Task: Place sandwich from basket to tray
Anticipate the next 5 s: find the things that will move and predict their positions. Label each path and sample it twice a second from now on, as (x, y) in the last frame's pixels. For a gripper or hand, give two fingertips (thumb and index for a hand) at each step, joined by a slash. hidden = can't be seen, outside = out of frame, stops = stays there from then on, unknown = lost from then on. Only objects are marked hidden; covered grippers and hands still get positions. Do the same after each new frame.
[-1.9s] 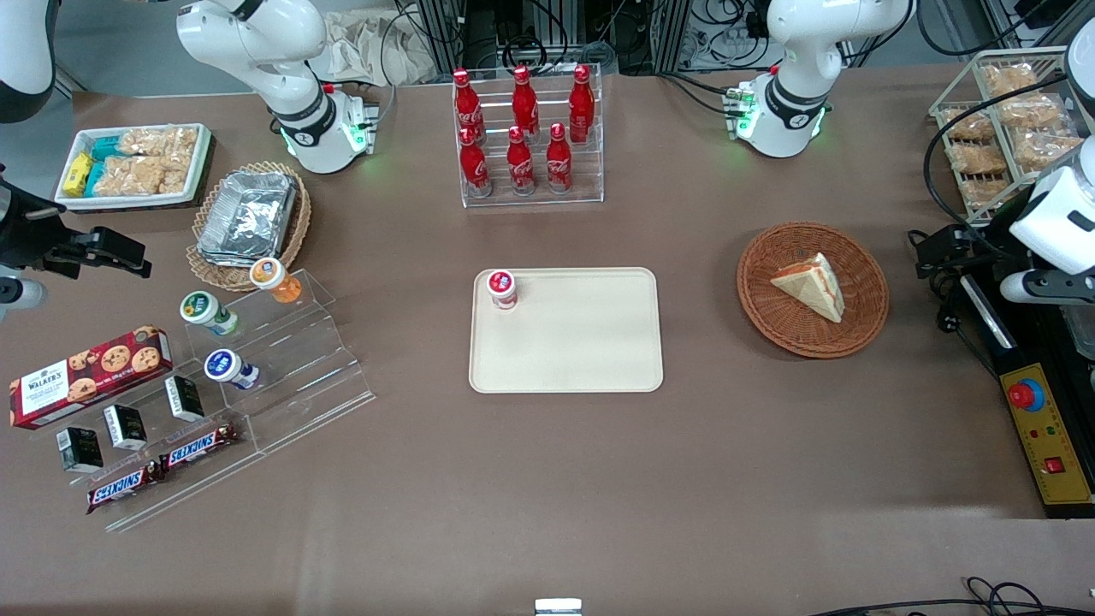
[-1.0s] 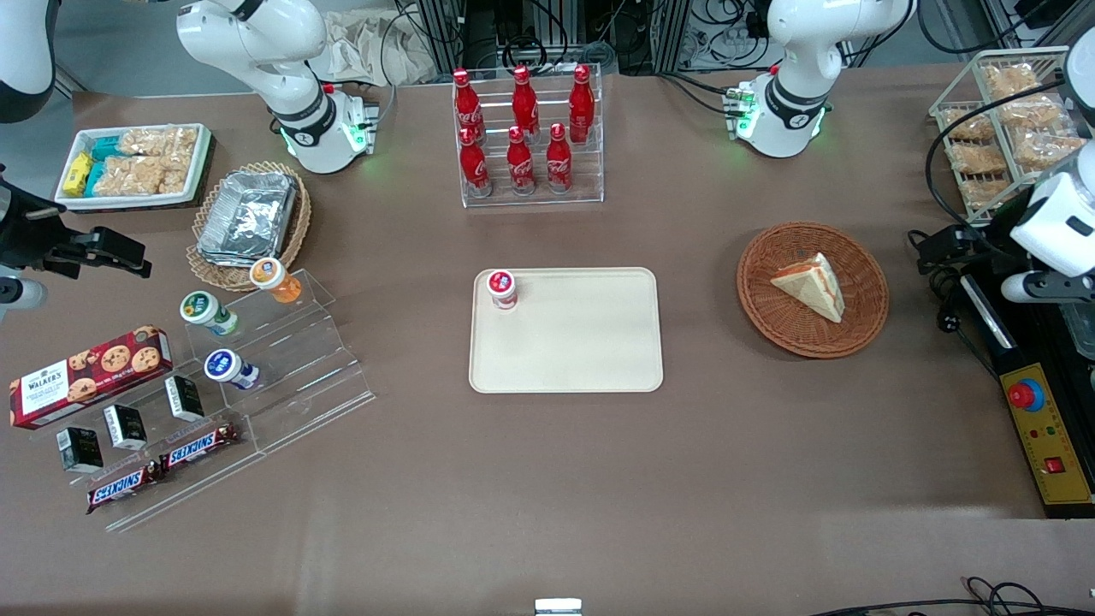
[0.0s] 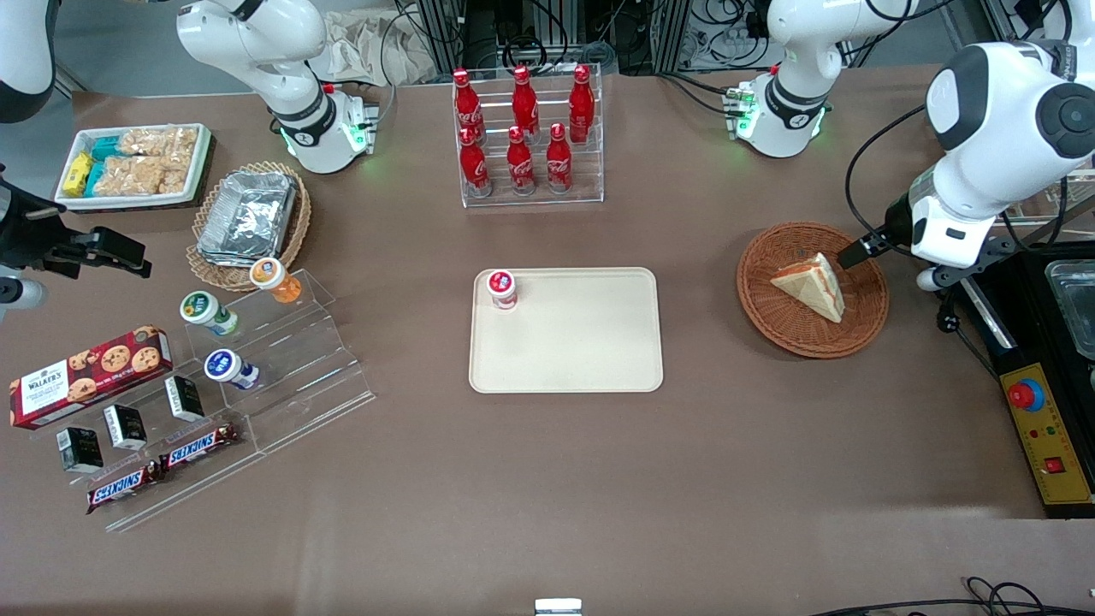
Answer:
gripper: (844, 265)/(889, 241) (845, 266)/(888, 243) (843, 269)/(887, 246) (836, 270)/(879, 247) (818, 278)/(854, 251) (813, 289)/(840, 255) (816, 293)/(839, 257) (805, 294)/(828, 259) (799, 290)/(814, 267) (805, 288)/(814, 275) (829, 280)/(840, 265)

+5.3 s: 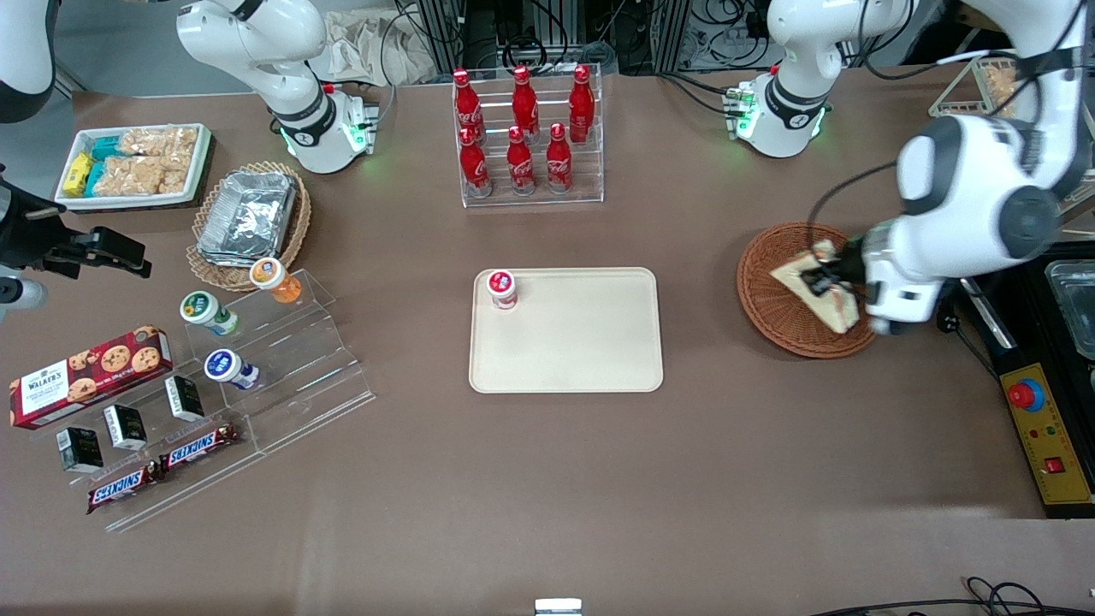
triangular sandwich: (819, 287) (759, 291) (699, 294) hidden hidden hidden hidden hidden hidden (640, 320) (640, 320)
human hand on the left: outside outside outside outside (566, 34)/(558, 44) (552, 36)/(544, 47) (547, 35)/(540, 45) (601, 26)/(594, 36) outside outside outside
gripper: (804, 280)/(819, 268) (730, 267)/(748, 260) (687, 273)/(706, 269) (655, 281)/(674, 280) (639, 294)/(657, 292) (632, 302)/(650, 302) (633, 304)/(651, 303) (623, 305)/(662, 305) (622, 314)/(668, 310) (670, 310)/(723, 303) (784, 311)/(845, 307)

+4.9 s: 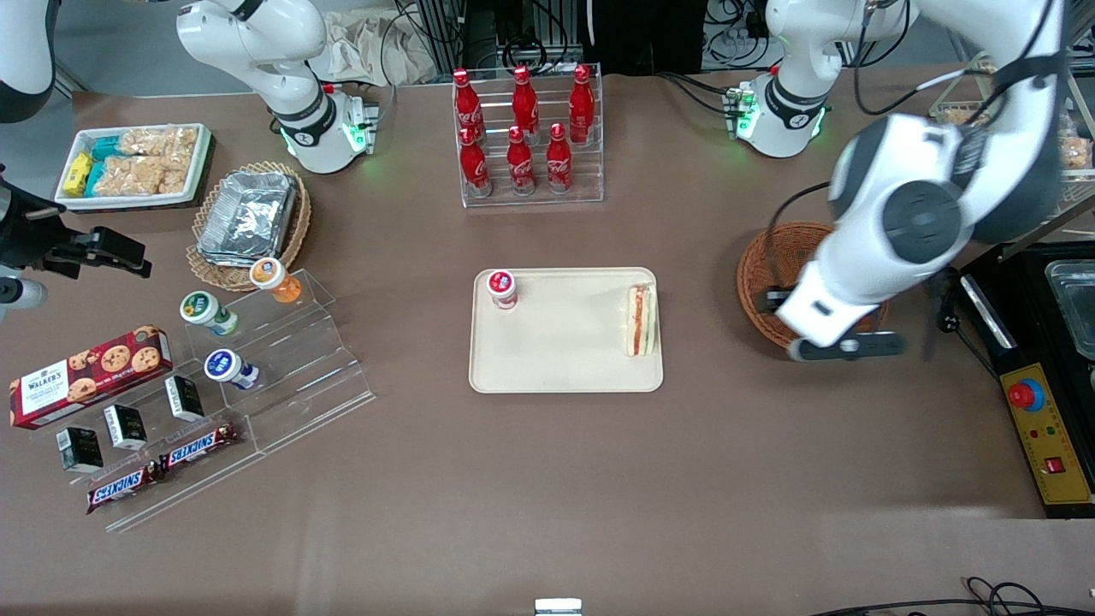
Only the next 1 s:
gripper: (771, 312)/(831, 306) (865, 307)/(931, 305) (920, 306)/(987, 304)

